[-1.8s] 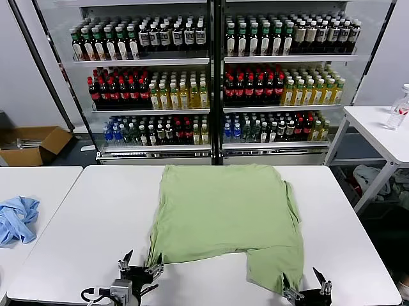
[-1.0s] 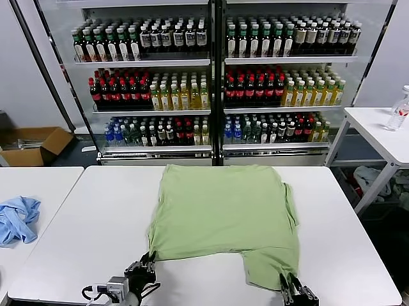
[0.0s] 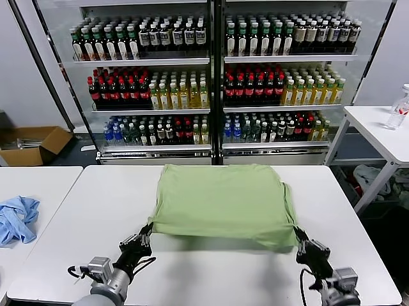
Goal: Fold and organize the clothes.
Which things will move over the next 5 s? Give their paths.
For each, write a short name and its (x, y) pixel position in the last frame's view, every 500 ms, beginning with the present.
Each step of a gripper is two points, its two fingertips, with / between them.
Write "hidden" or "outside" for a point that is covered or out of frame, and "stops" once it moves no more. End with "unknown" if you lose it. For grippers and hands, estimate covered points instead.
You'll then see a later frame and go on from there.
green polo shirt: (224, 203) (223, 199) (221, 196) (221, 195) (221, 196) (221, 196) (224, 204) (228, 222) (226, 234) (224, 243) (224, 243)
robot's left gripper: (152, 221)/(153, 221) (154, 209)/(156, 209) (157, 206)/(158, 206) (150, 206)/(163, 207) (148, 215)/(170, 215) (155, 217)/(164, 217) (157, 222)/(158, 222) (149, 244)/(151, 244) (136, 261)/(144, 262) (127, 233)/(150, 235) (138, 202)/(161, 203)
robot's right gripper: (292, 218)/(290, 219) (280, 198)/(279, 199) (272, 188)/(271, 189) (283, 193)/(271, 196) (295, 212)/(274, 215) (285, 220)/(277, 221) (287, 230)/(285, 230) (297, 260)/(294, 260) (310, 253)/(295, 257) (300, 214)/(275, 219) (280, 187)/(259, 189)

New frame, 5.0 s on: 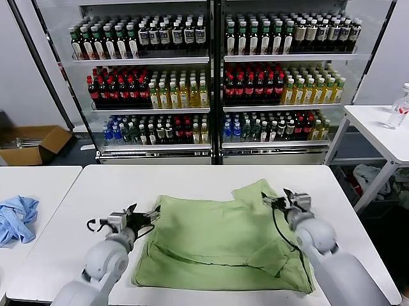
green polo shirt: (224, 243) (224, 243) (224, 243) (224, 243) (223, 242) (223, 243) (223, 251) (222, 257) stops
robot's left gripper: (138, 202)/(161, 203) (150, 197)/(171, 198) (157, 198)/(171, 199) (164, 201)/(166, 201) (156, 194)/(158, 194) (153, 197)/(154, 197) (155, 216)/(156, 216) (155, 227)/(156, 227) (152, 232)/(161, 233) (136, 242)/(160, 246) (140, 247)/(157, 249)
robot's right gripper: (280, 187)/(259, 189) (270, 184)/(250, 186) (266, 190)/(254, 191) (261, 190)/(260, 190) (267, 177)/(266, 177) (282, 179)/(281, 180) (291, 201)/(289, 201) (295, 224)/(293, 224) (299, 232)/(289, 232) (308, 236)/(282, 236) (310, 235)/(282, 235)

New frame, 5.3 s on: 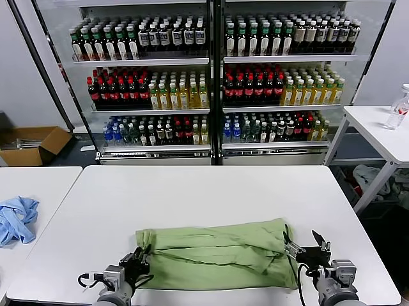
green polo shirt: (216, 256) (168, 246) (146, 239) (158, 240) (165, 241) (166, 242) (166, 242) (167, 242) (169, 242) (167, 243) (150, 238)
robot's left gripper: (144, 246)/(151, 247) (106, 224)/(108, 224) (83, 196)/(85, 196) (147, 205)/(149, 205) (180, 222)/(186, 222) (181, 225)/(202, 229) (132, 224)/(156, 224) (125, 229)/(147, 224) (136, 230)/(148, 225) (141, 230)/(143, 229) (132, 226)/(132, 225)
robot's right gripper: (311, 233)/(284, 234) (312, 227)/(284, 228) stops

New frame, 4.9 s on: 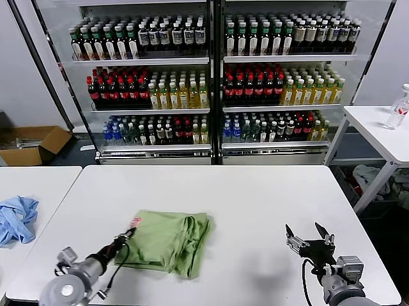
green polo shirt: (165, 243) (92, 221) (89, 222) (142, 225) (165, 227) (166, 228) (166, 228) (170, 227) (188, 220) (209, 211) (219, 207)
robot's left gripper: (139, 229)/(140, 228) (65, 195)/(66, 194) (92, 187)/(94, 187) (174, 210)/(176, 210) (213, 208)/(223, 211) (166, 206)/(191, 207) (127, 213)/(154, 210) (119, 217)/(147, 214) (117, 218)/(144, 214) (119, 218)/(146, 215) (124, 217)/(152, 215)
robot's right gripper: (314, 226)/(286, 227) (312, 222)/(283, 223) (315, 222)/(286, 223) (318, 219)/(289, 220) (316, 218)/(287, 219) (268, 217)/(244, 217) (217, 213)/(195, 210) (202, 211)/(192, 209) (214, 202)/(213, 202) (246, 185)/(244, 185) (273, 178)/(265, 181)

